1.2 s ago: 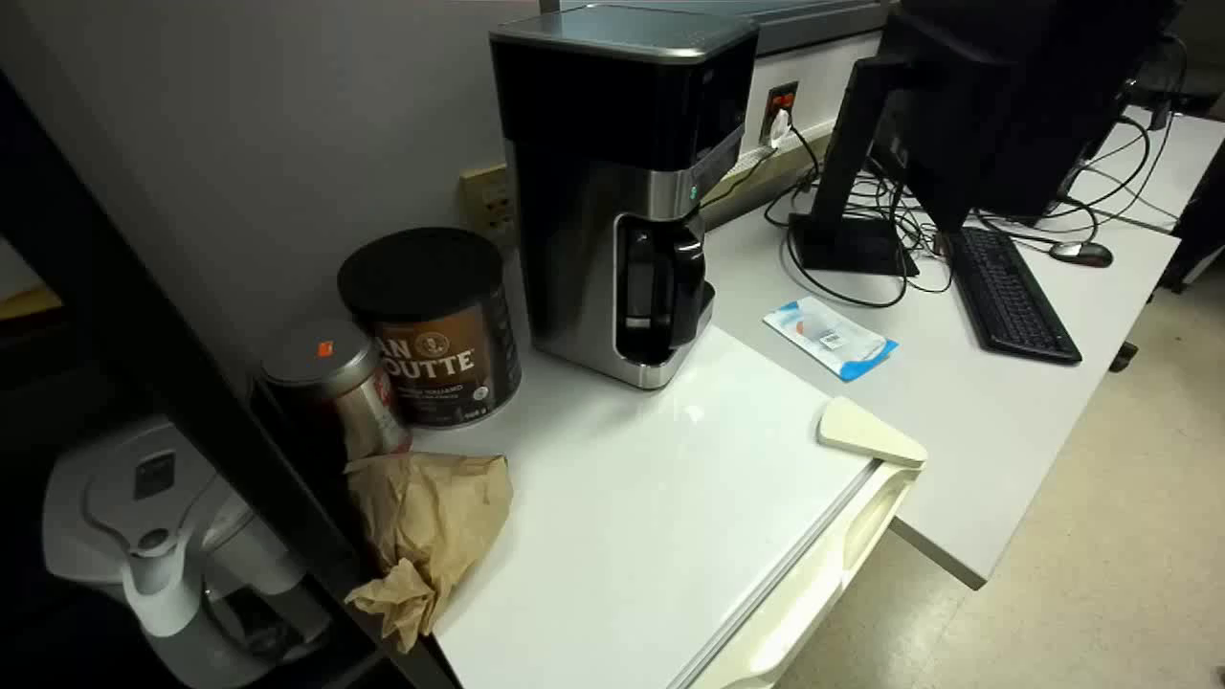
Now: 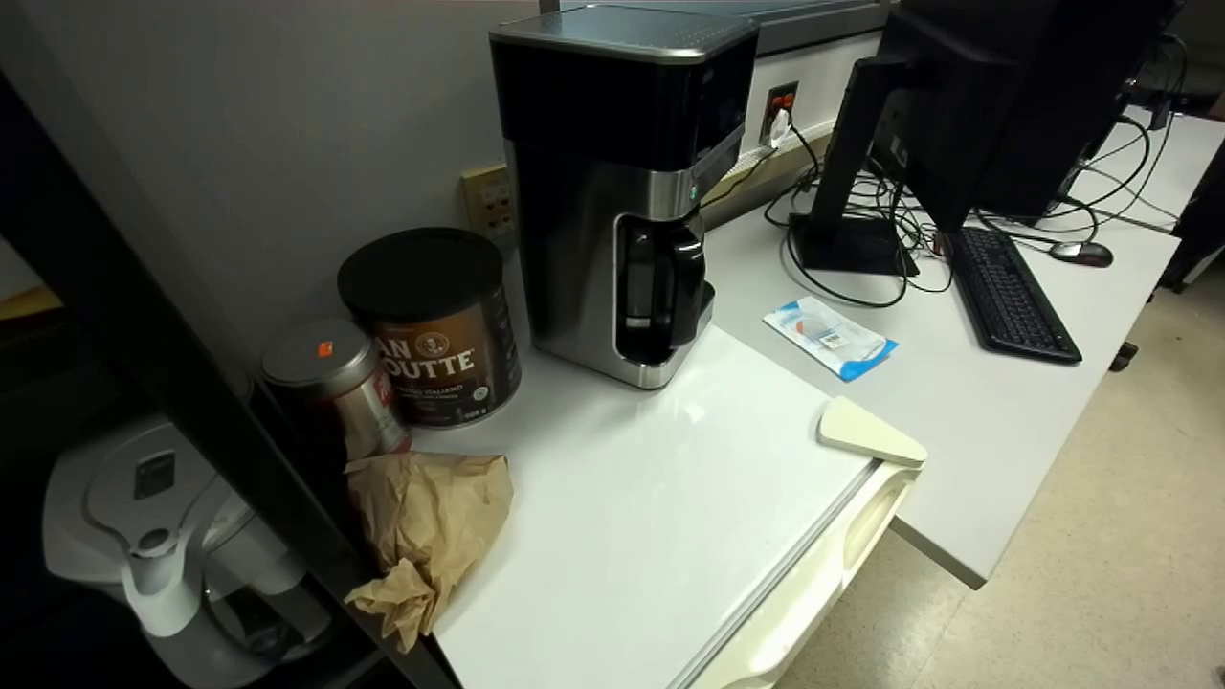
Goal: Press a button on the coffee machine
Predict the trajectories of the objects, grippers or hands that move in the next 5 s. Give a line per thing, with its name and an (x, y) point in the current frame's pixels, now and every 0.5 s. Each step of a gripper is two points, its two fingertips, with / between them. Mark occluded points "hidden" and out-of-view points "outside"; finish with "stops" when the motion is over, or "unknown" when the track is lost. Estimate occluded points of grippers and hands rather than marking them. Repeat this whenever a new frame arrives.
gripper: outside outside (1060, 49)/(1140, 112) (924, 53)/(939, 79) (850, 87)/(850, 88) (831, 94)/(832, 95) (812, 111)/(812, 112) (779, 123)/(779, 124) (750, 131)/(750, 132) stops

